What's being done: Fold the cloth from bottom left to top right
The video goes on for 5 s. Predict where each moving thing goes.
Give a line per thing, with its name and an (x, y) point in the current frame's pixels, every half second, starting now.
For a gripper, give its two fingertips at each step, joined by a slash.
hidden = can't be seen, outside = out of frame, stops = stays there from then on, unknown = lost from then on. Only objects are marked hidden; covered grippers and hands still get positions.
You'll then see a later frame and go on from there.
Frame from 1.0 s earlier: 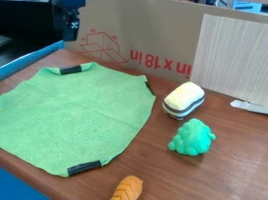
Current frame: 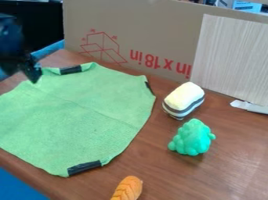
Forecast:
green cloth with black tape: (70, 116) (70, 116) (70, 116) (70, 116) (70, 116) (71, 116) (77, 116) (86, 114) (99, 110) (110, 108) (116, 109)
black robot gripper: (35, 82)/(28, 77) (16, 100)/(8, 94) (6, 114)/(1, 107) (3, 121)/(0, 115) (1, 124)/(0, 120) outside (28, 99)/(23, 98) (59, 94)/(53, 93) (109, 85)/(104, 84) (137, 86)/(130, 86) (155, 89)/(142, 89)

